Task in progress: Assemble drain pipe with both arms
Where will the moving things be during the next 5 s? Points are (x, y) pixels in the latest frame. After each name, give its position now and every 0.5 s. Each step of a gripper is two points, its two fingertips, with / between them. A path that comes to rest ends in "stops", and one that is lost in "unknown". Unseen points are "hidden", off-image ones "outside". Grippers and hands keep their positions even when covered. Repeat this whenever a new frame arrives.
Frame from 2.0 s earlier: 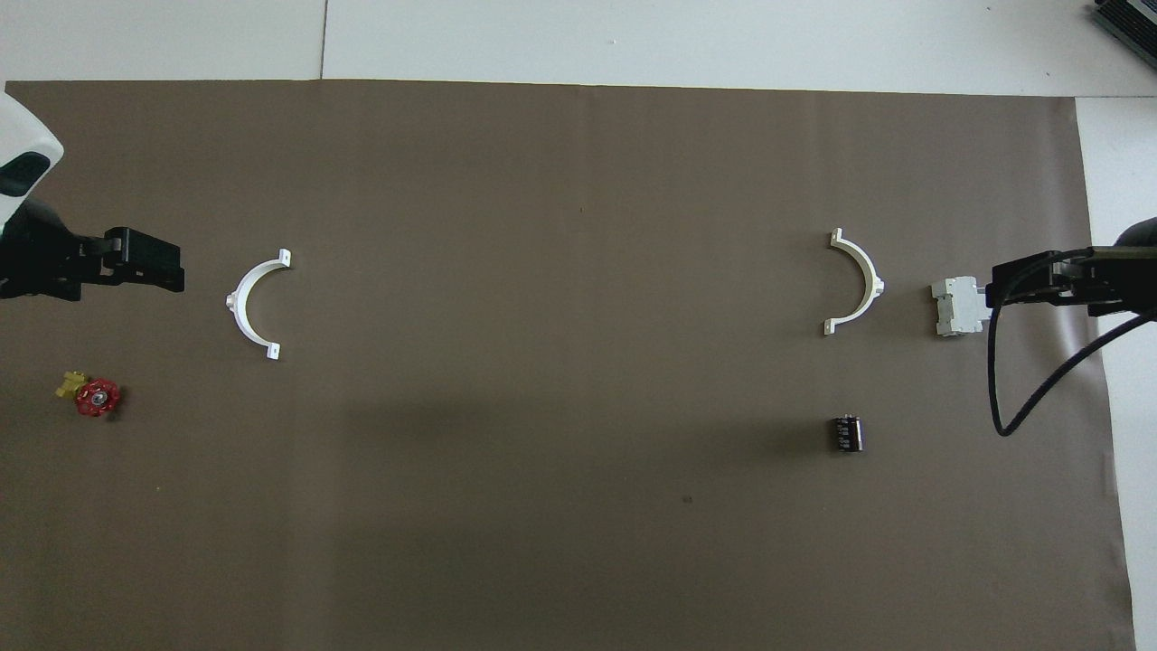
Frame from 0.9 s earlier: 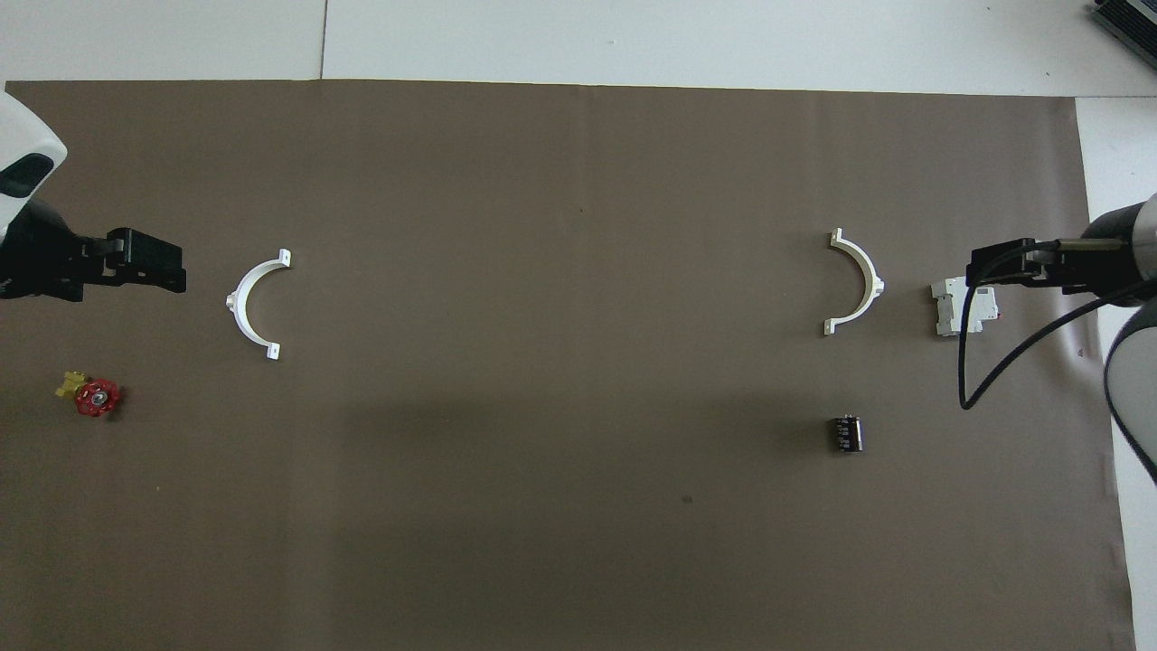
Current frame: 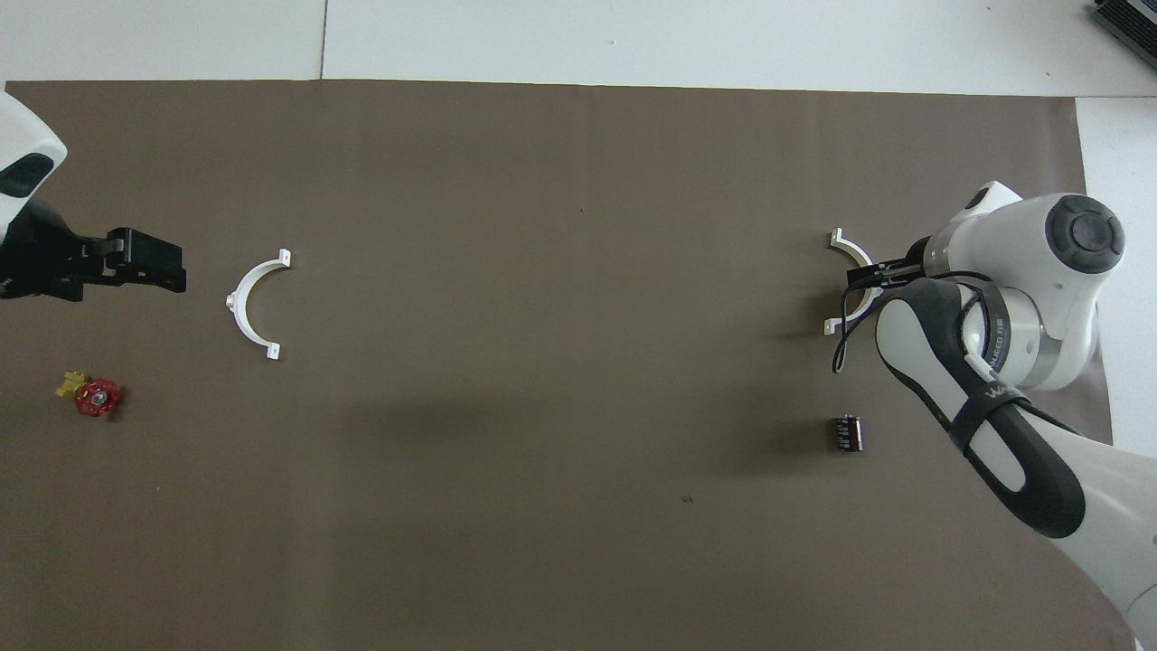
white half-ring pipe clamp: (857, 282) (857, 282) (857, 282) (857, 284) (835, 278) (772, 252) (652, 288) (613, 301) (591, 322) stops
robot's right gripper: (923, 269)/(861, 277) (907, 275)/(853, 282) (898, 279)/(846, 283) (888, 277)/(859, 281) (880, 274)/(867, 276) (814, 246)/(799, 245) (670, 284)/(656, 285) (629, 304)/(616, 306) (623, 310)/(609, 313) (622, 314)/(609, 317) (635, 309)/(592, 317)

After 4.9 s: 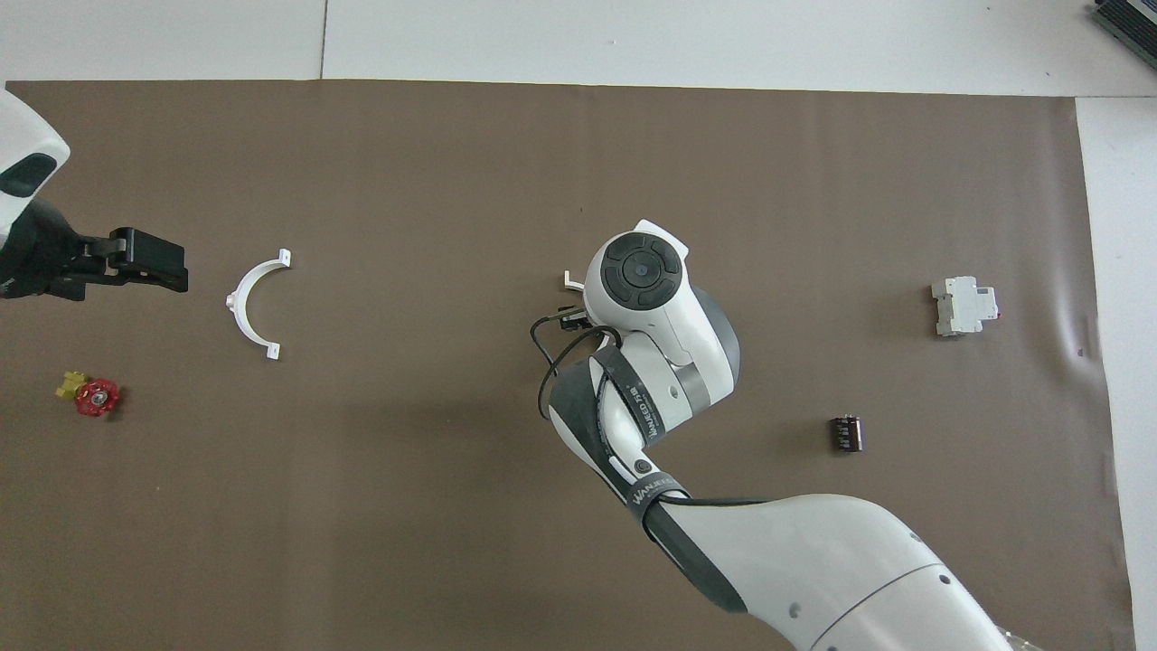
white half-ring pipe clamp: (257, 304) (257, 304) (257, 304) (257, 304) (257, 304) (257, 304) (257, 304) (257, 304) (257, 304) (258, 295) (278, 293)
robot's left gripper: (172, 276)/(73, 285) (172, 276)/(73, 285) (172, 276)/(74, 286) (210, 263)/(122, 271) (238, 274)/(162, 281) (260, 275)/(188, 281) (255, 288)/(187, 289) (261, 290)/(197, 290) (264, 289)/(201, 293) (243, 287)/(223, 289) (263, 286)/(245, 290)
robot's right gripper: (633, 311)/(595, 318) (683, 270)/(613, 275) (861, 225)/(784, 213) (1063, 258)/(979, 233) outside/(1087, 280) outside/(1077, 283) outside/(1061, 295) stops

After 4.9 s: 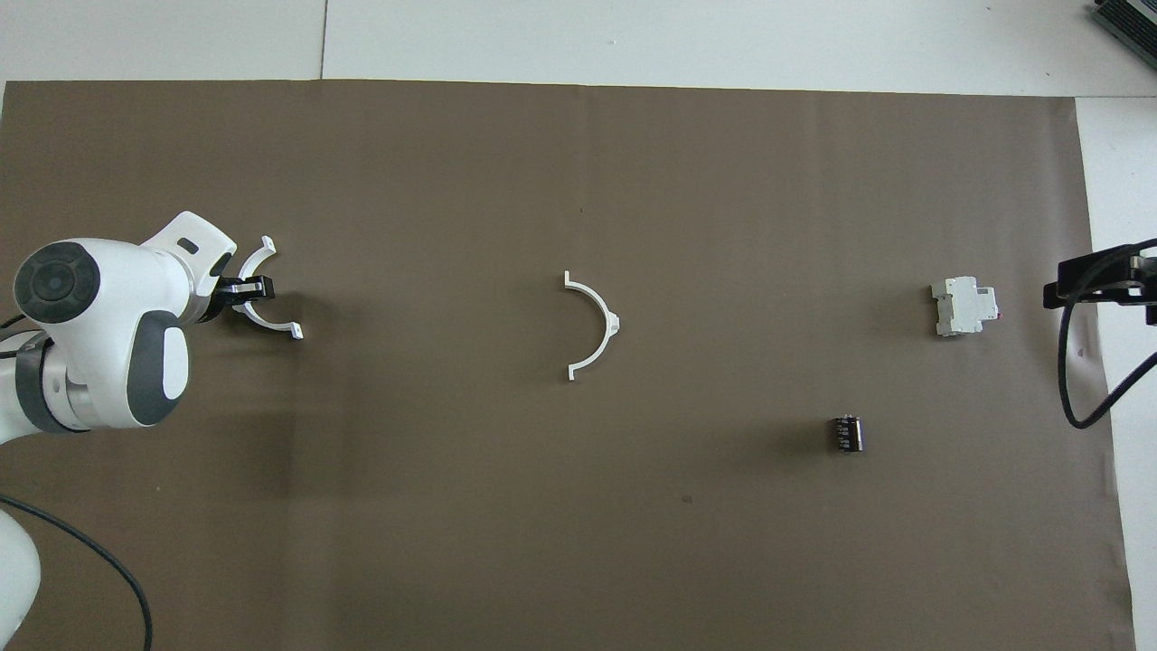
white half-ring pipe clamp: (262, 293) (326, 295) (407, 298) (481, 301) (500, 303) (506, 304) (512, 319) (520, 332) (530, 334) (533, 331) (541, 328)
robot's left gripper: (250, 287)/(233, 291) (321, 288)/(303, 291) (402, 298)/(384, 300) (474, 289)/(457, 290) (488, 294)/(471, 295) (493, 299)/(475, 300) (496, 314)/(478, 313) (505, 323)/(487, 321) (513, 326)/(496, 325) (521, 319)/(503, 318) (526, 316)/(509, 315)

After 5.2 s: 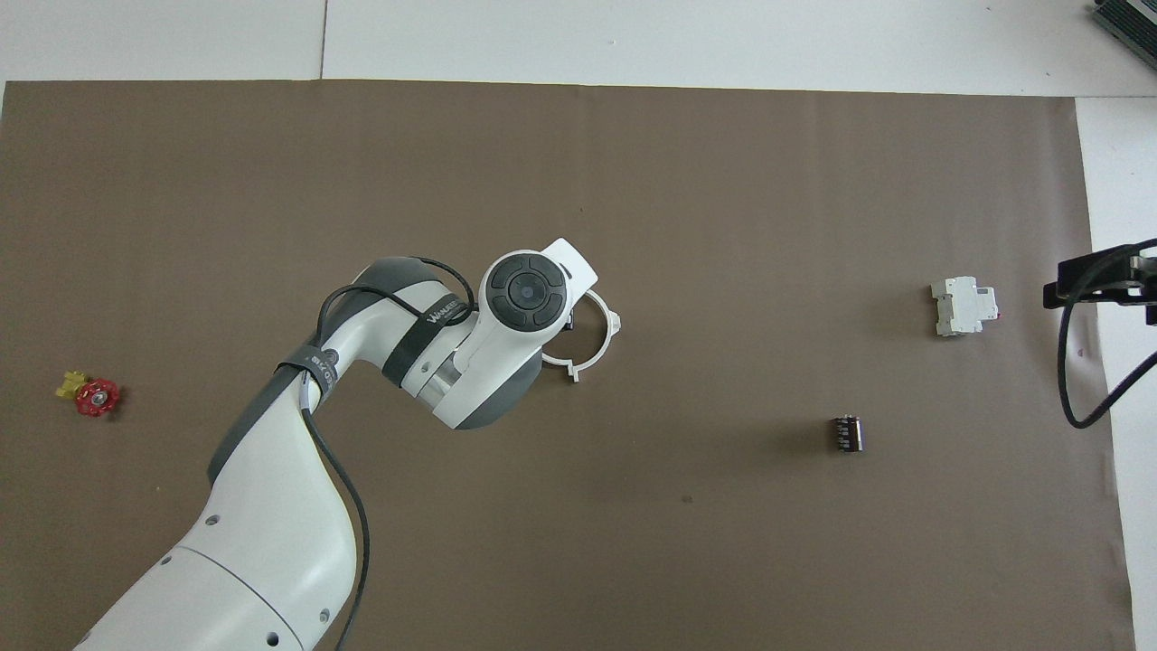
robot's left gripper: (526, 316)/(509, 315) (526, 316)/(509, 315) (526, 316)/(509, 315) (527, 316)/(510, 316) (534, 320)/(517, 320) (551, 324)/(508, 322) (542, 303)/(477, 303) (438, 266)/(358, 273) (328, 259)/(244, 253) (234, 239)/(142, 236) (191, 254)/(93, 244)

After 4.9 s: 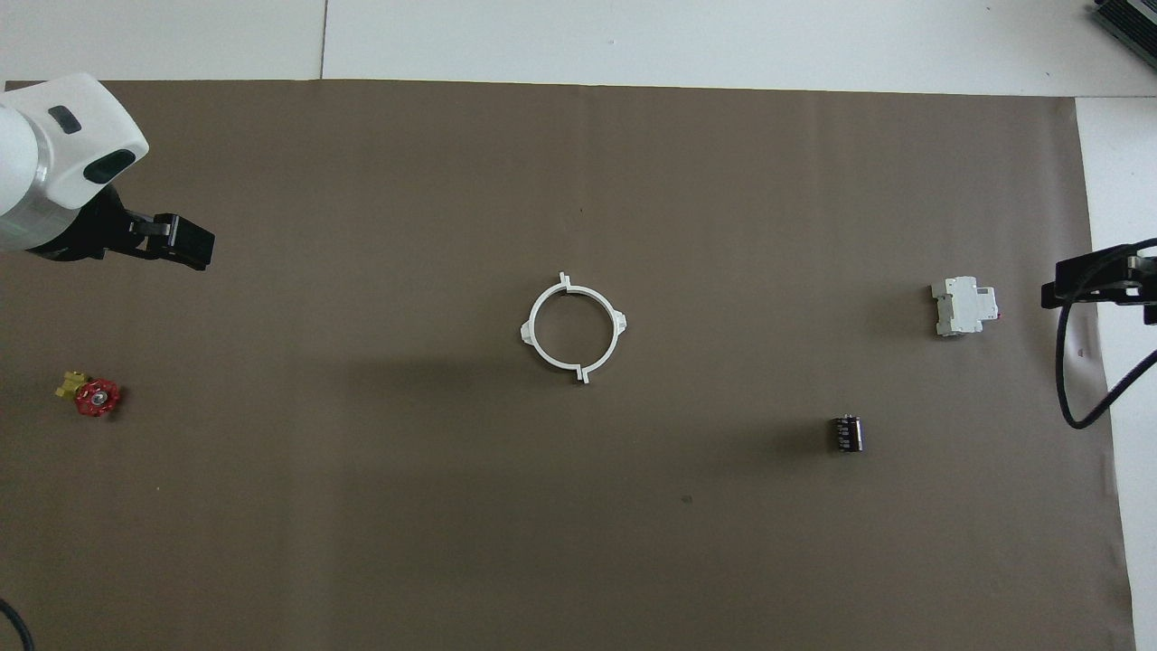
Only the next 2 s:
robot's left gripper: (191, 254)/(93, 244) (131, 271)/(27, 258) (94, 278)/outside (86, 281)/outside (107, 287)/(4, 289)

